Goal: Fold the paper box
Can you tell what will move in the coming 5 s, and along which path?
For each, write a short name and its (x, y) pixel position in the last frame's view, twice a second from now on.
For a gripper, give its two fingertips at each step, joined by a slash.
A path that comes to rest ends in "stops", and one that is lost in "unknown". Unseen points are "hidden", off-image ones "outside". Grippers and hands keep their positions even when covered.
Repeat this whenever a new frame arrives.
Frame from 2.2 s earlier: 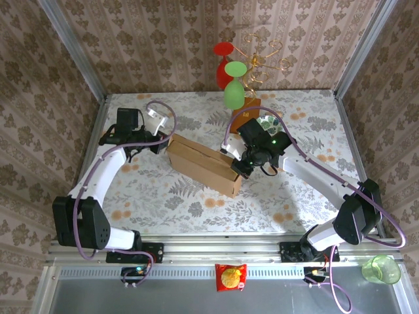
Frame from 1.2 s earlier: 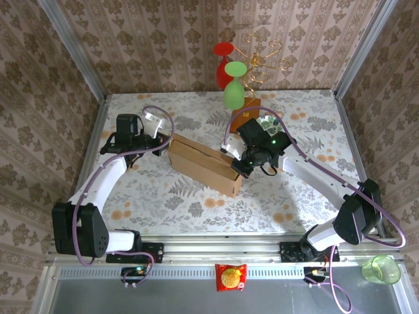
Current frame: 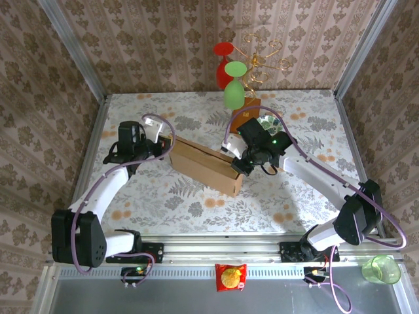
robot's right gripper: (234, 166)/(236, 163) (233, 166)/(239, 159) (238, 165)/(247, 158) (248, 169)/(258, 163) (248, 161)/(255, 156) (250, 160)/(253, 158) (249, 161)/(249, 161) (246, 158)/(247, 158) stops

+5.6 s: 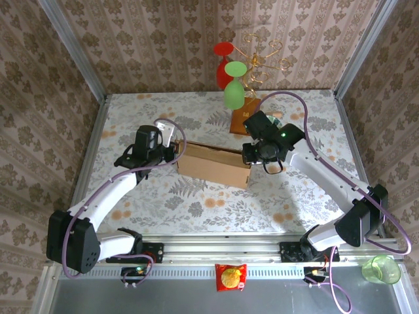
robot's right gripper: (247, 158)/(253, 158) (249, 159)/(257, 158) (254, 158)/(258, 157) (255, 155)/(256, 155) (254, 156)/(255, 156) (252, 158)/(252, 158) (252, 157)/(252, 157) (252, 156)/(252, 156) (251, 156)/(252, 156) (251, 156)/(251, 156) (250, 153)/(250, 153)

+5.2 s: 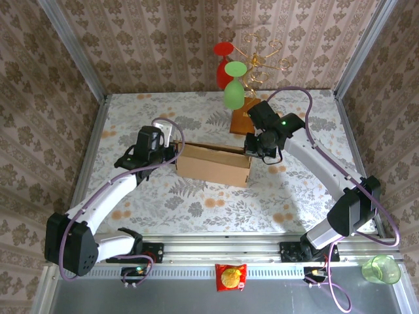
robot's left gripper: (177, 147)/(177, 147) (176, 147)/(177, 147) (177, 147)/(177, 147) (177, 147)/(177, 147) (177, 147)/(178, 147) (178, 148)/(179, 148) (179, 148)/(179, 148) (178, 150)/(178, 150) (175, 154)/(181, 153) (173, 157)/(182, 156) (168, 151)/(178, 150)
robot's right gripper: (249, 154)/(249, 154) (249, 154)/(249, 154) (250, 153)/(251, 153) (250, 153)/(250, 153) (251, 155)/(251, 155) (252, 161)/(253, 161) (252, 167)/(252, 167) stops

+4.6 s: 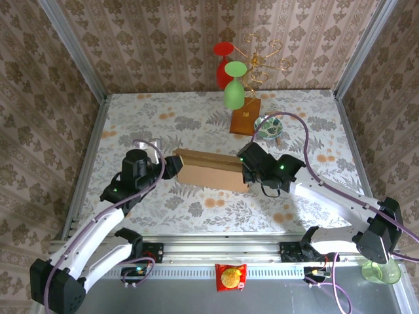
robot's left gripper: (172, 159)/(181, 158) (168, 151)/(177, 150) (170, 152)/(175, 151) (172, 155)/(176, 154) (175, 156)/(180, 155) (176, 156)/(180, 156) (177, 157)/(180, 157) (175, 159)/(178, 158) (169, 158)/(172, 158) (170, 173)/(173, 172) (155, 167)/(172, 162)
robot's right gripper: (252, 169)/(252, 169) (252, 170)/(252, 170) (252, 170)/(252, 170) (249, 175)/(257, 173) (244, 173)/(256, 173) (250, 173)/(259, 177) (251, 173)/(255, 175) (248, 181)/(251, 182) (240, 184)/(243, 184) (243, 199)/(248, 199) (248, 178)/(268, 180)

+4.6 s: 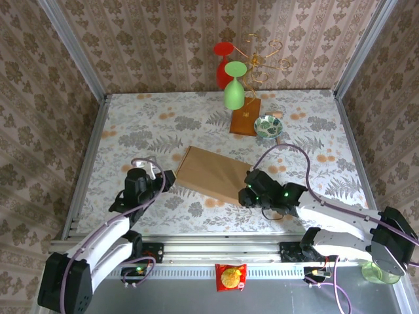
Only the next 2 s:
robot's left gripper: (168, 173)/(173, 172) (148, 162)/(165, 156) (120, 164)/(142, 156) (123, 154)/(145, 151) (122, 152)/(145, 150)
robot's right gripper: (242, 196)/(248, 196) (261, 167)/(283, 172) (291, 162)/(316, 167) (279, 150)/(303, 149) (283, 144)/(305, 145)

